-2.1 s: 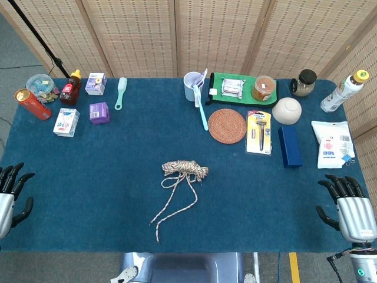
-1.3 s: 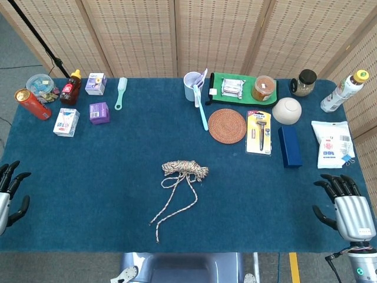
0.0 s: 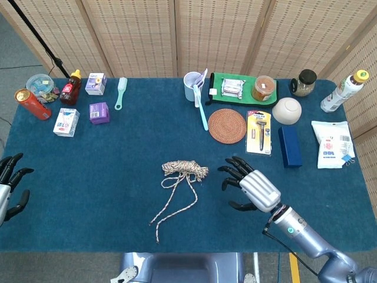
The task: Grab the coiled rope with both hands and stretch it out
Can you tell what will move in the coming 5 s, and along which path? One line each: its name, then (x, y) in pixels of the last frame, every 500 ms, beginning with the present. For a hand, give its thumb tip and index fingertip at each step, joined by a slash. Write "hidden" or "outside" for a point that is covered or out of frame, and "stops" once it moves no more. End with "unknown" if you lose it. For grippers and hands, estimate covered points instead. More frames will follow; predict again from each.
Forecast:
left robot hand: (27, 190)/(34, 170) (26, 190)/(32, 169) (28, 189)/(35, 168) (29, 188)/(35, 168) (27, 189)/(33, 168) (25, 189)/(31, 169) (25, 190)/(32, 170) (24, 190)/(31, 170) (24, 190)/(31, 170) (28, 189)/(35, 170) (44, 187)/(52, 170)
right robot hand: (230, 203)/(224, 190) (209, 203)/(205, 195) (199, 201)/(194, 195) (194, 204)/(189, 200) (192, 205)/(187, 201) (190, 205)/(186, 202) (190, 205)/(187, 202) (189, 206)/(185, 202) (189, 206)/(186, 203) (191, 206)/(188, 203) (197, 203)/(194, 200)

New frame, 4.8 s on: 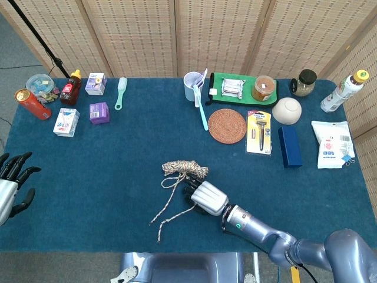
coiled speckled rope: (181, 180) (182, 179) (184, 179) (186, 180) stops
left robot hand: (33, 189)/(41, 169) (63, 186)/(71, 173) (102, 186)/(107, 182) (133, 194)/(139, 192) (153, 201)/(158, 200) (161, 204)/(167, 203) (166, 207)/(171, 206) (167, 207)/(171, 206) stops
right robot hand: (193, 205)/(190, 202) (203, 202)/(200, 199) (209, 203)/(207, 199) (214, 203)/(212, 200) (215, 203)/(213, 200) (217, 203)/(214, 199) (219, 202)/(216, 199) (219, 202)/(217, 198) stops

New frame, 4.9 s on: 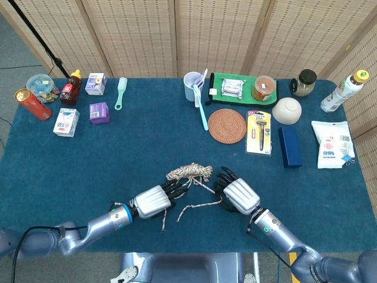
coiled speckled rope: (189, 180) (189, 180) (189, 180) (189, 180) (189, 180) (189, 180) (187, 180) (184, 179) (183, 178) (178, 176) (166, 171)
left robot hand: (169, 208)/(173, 206) (169, 208)/(173, 206) (170, 208)/(173, 206) (170, 207)/(174, 205) (166, 204)/(169, 202) (156, 196)/(159, 193) (142, 185)/(144, 183) (119, 174)/(121, 171) (93, 162)/(94, 159) (65, 156)/(66, 153) (41, 152)/(41, 149)
right robot hand: (221, 201)/(219, 198) (221, 201)/(219, 198) (221, 201)/(219, 198) (222, 201)/(219, 198) (222, 201)/(220, 197) (223, 198)/(221, 195) (227, 192)/(225, 188) (237, 183)/(235, 179) (248, 175)/(247, 172) (259, 171)/(258, 167) (268, 167)/(268, 164)

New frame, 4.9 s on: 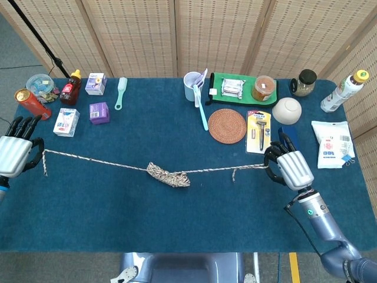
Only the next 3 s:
coiled speckled rope: (167, 173) (165, 164) (168, 162) (172, 163) (174, 166) stops
left robot hand: (42, 152)/(42, 149) (34, 151)/(34, 148) (40, 150)/(40, 147) (51, 149)/(51, 146) (90, 155)/(91, 152) (107, 172)/(122, 141) (81, 172)/(90, 138)
right robot hand: (267, 168)/(266, 165) (274, 165)/(274, 162) (273, 166)/(273, 162) (270, 167)/(270, 163) (249, 173)/(249, 169) (247, 178)/(239, 148) (274, 173)/(269, 146)

